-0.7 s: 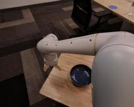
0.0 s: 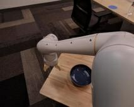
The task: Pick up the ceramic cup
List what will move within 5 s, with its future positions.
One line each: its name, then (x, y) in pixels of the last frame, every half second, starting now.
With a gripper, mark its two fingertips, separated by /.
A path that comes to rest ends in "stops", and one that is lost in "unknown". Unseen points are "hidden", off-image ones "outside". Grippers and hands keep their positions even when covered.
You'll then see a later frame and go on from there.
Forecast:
robot's right gripper: (46, 71)/(59, 69) (46, 71)/(59, 69) (46, 71)/(59, 69) (46, 71)/(59, 69) (46, 71)/(59, 69) (46, 71)/(59, 69) (46, 71)/(59, 69) (46, 71)/(59, 69) (53, 66)/(66, 66) (71, 57)/(83, 59) (71, 57)/(83, 59)

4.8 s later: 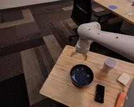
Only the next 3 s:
robot's right gripper: (71, 56)/(83, 59) (75, 56)/(87, 58) (84, 56)/(96, 57) (93, 54)/(104, 52) (96, 59)/(107, 56) (95, 63)/(106, 61) (102, 60)/(103, 60)

